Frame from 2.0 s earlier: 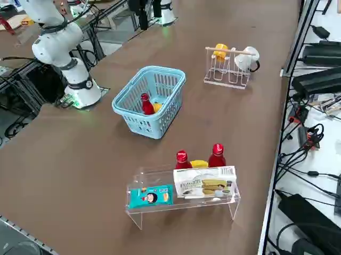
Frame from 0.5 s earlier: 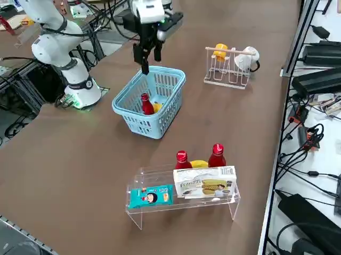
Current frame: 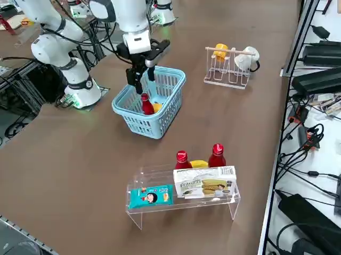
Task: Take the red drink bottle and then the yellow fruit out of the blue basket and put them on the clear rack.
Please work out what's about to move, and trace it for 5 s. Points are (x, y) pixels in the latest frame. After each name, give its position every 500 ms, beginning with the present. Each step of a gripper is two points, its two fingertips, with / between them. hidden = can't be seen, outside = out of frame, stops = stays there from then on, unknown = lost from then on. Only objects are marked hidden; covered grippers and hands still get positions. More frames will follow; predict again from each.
red drink bottle: (148, 108) (148, 108) (148, 108) (148, 108) (148, 108) (148, 108) (146, 98) (143, 84) (141, 70) (140, 85) (140, 108)
gripper: (139, 93)/(152, 80) (139, 98)/(150, 86) (140, 102)/(150, 91) (142, 105)/(151, 95) (143, 105)/(150, 97) (144, 104)/(149, 99) (145, 102)/(150, 97) (140, 79)/(145, 74) (134, 54)/(141, 49) (132, 49)/(139, 44) (133, 83)/(138, 77)

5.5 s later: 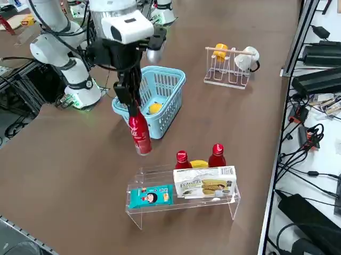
red drink bottle: (140, 132) (143, 151) (144, 162) (144, 164) (145, 166) (145, 168) (145, 169) stops
gripper: (134, 115)/(137, 108) (136, 140)/(137, 132) (140, 149)/(141, 141) (139, 151)/(140, 143) (141, 151)/(141, 142) (141, 154)/(142, 145) (142, 159)/(143, 150) (141, 163)/(144, 143) (142, 138)/(147, 115) (143, 94)/(151, 73) (150, 81)/(161, 64)

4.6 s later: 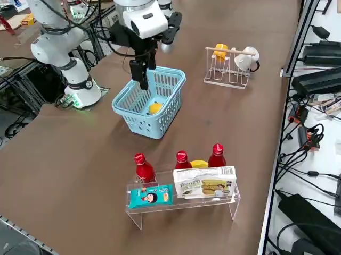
yellow lemon: (156, 109) (156, 109) (156, 109) (156, 109) (156, 109) (156, 109) (156, 109) (155, 109) (155, 107) (154, 95) (154, 84)
gripper: (144, 89)/(153, 69) (152, 80)/(162, 64) (150, 86)/(160, 73) (152, 100)/(160, 88) (151, 109)/(159, 97) (152, 112)/(160, 100) (153, 115)/(161, 103) (153, 118)/(161, 106) (154, 118)/(161, 108) (155, 116)/(162, 105) (154, 98)/(162, 87)

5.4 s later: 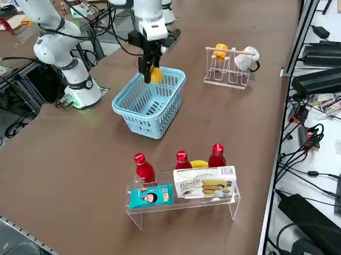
yellow lemon: (153, 75) (155, 87) (156, 107) (159, 134) (159, 152) (158, 161) (158, 165) (158, 167) (158, 170) (160, 173) (160, 173)
gripper: (148, 83)/(157, 72) (147, 86)/(155, 78) (155, 118)/(160, 110) (160, 141)/(160, 133) (158, 163)/(157, 154) (158, 169)/(157, 159) (158, 172)/(156, 163) (156, 175)/(154, 165) (157, 174)/(154, 163) (160, 173)/(156, 162) (160, 161)/(157, 148)

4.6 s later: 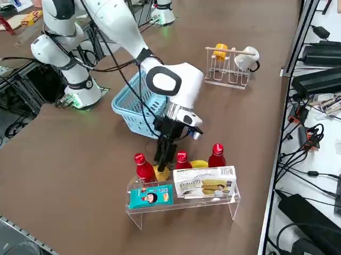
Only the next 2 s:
gripper: (160, 172)/(157, 161) (160, 153)/(158, 141) (158, 127)/(159, 114) (155, 82)/(163, 70) (158, 54)/(170, 41)

